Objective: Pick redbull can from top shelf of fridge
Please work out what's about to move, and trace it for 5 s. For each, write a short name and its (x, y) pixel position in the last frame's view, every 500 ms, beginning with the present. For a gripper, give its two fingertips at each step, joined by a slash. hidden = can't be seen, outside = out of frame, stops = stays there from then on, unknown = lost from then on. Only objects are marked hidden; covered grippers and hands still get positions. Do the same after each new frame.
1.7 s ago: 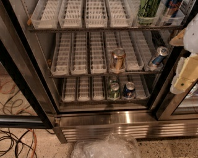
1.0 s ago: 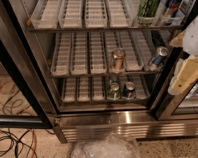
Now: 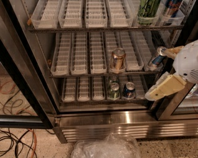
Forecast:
robot gripper with yellow fingers: (147, 97)/(163, 52) (146, 96)/(164, 52) (134, 94)/(160, 54) (115, 92)/(150, 58) (107, 91)/(144, 59) (105, 86)/(144, 57) (106, 77)/(148, 55) (111, 65)/(155, 51) (115, 58)/(161, 47) (120, 55)/(170, 46) (131, 54)/(182, 50)

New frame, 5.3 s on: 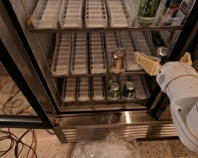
robot gripper with yellow fingers: (135, 55)/(187, 53) (133, 54)/(186, 53) (132, 48)/(187, 48) (132, 42)/(190, 43) (134, 38)/(192, 41) (137, 33)/(195, 38) (141, 27)/(197, 33) (140, 27)/(197, 32) (148, 26)/(190, 29) (156, 24)/(183, 25) (156, 23)/(184, 25)

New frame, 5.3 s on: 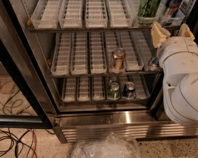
robot gripper with yellow fingers: (155, 23)/(185, 25) (155, 19)/(184, 21) (155, 15)/(184, 17) (155, 12)/(184, 13) (157, 9)/(185, 11) (160, 8)/(188, 10) (161, 6)/(189, 8) (161, 4)/(189, 6) (161, 3)/(186, 4) (160, 4)/(185, 5) (160, 5)/(185, 6)

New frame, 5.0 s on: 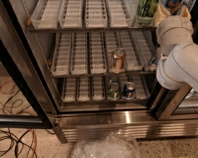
blue and silver Red Bull can: (172, 7) (172, 6) (172, 5) (172, 5) (173, 6) (174, 6) (175, 6) (177, 2) (179, 0) (182, 0) (183, 0)
robot gripper with yellow fingers: (160, 5)/(185, 6) (162, 3)/(187, 5) (162, 2)/(186, 4) (163, 2)/(185, 4) (164, 3)/(186, 4) (165, 3)/(186, 5) (166, 2)/(187, 5) (166, 1)/(188, 1) (168, 0)/(190, 0) (170, 0)/(193, 0) (170, 0)/(194, 0)

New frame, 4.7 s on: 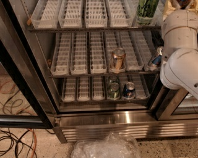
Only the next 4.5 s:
blue and silver Red Bull can: (183, 0) (184, 0) (185, 0) (185, 3) (184, 9) (181, 14) (179, 15) (172, 22) (164, 34) (157, 44)
robot gripper with yellow fingers: (170, 0)/(193, 0) (170, 0)/(195, 0) (170, 0)/(196, 0) (170, 2)/(195, 3) (169, 7)/(192, 9) (166, 15)/(190, 15) (164, 15)/(188, 15) (155, 26)/(180, 24) (145, 41)/(171, 37) (139, 52)/(164, 46)

